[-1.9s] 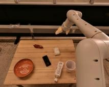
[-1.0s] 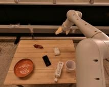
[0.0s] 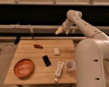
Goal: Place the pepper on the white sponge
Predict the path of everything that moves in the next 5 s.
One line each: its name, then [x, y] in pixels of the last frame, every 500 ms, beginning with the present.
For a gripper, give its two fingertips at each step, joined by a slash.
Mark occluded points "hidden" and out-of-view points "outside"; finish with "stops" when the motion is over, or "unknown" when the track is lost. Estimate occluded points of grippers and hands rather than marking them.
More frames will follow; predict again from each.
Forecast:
robot's right gripper: [56, 34]/[66, 34] [56, 35]/[65, 34] [47, 37]/[56, 35] [39, 43]/[46, 38] [36, 44]/[43, 39] [36, 47]/[42, 41] [36, 49]/[41, 43] [35, 50]/[40, 44] [35, 51]/[40, 45] [37, 49]/[38, 47] [40, 46]/[40, 46]

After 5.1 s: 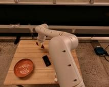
dark red pepper: [40, 45] [47, 44] [51, 45] [55, 46] [57, 47] [56, 48] [56, 49] [57, 49] [59, 48] [64, 48] [62, 49]
robot's right gripper: [41, 46]/[41, 46] [47, 45]/[47, 44] [51, 46]/[52, 46] [55, 47]/[56, 47] [57, 48]/[57, 48] [56, 49]/[57, 49] [55, 50]/[58, 49] [53, 51]/[60, 47] [53, 51]/[61, 47] [53, 51]/[60, 47] [53, 50]/[60, 46]

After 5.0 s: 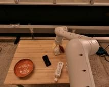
robot's right gripper: [53, 50]/[60, 46] [55, 48]/[63, 45] [58, 48]/[66, 46] [60, 48]/[66, 46] [61, 48]/[65, 47] [61, 48]/[64, 47] [59, 49]/[65, 47] [59, 49]/[65, 47] [59, 49]/[65, 47] [59, 49]/[65, 47] [61, 48]/[62, 48]

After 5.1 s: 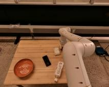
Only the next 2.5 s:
dark red pepper: [63, 48] [61, 48] [59, 48] [56, 49] [57, 49] [58, 49]
robot's right gripper: [61, 48]/[62, 48] [61, 47]/[61, 47] [57, 46]/[58, 46] [55, 48]/[56, 48] [55, 49]/[57, 48] [54, 50]/[60, 47]

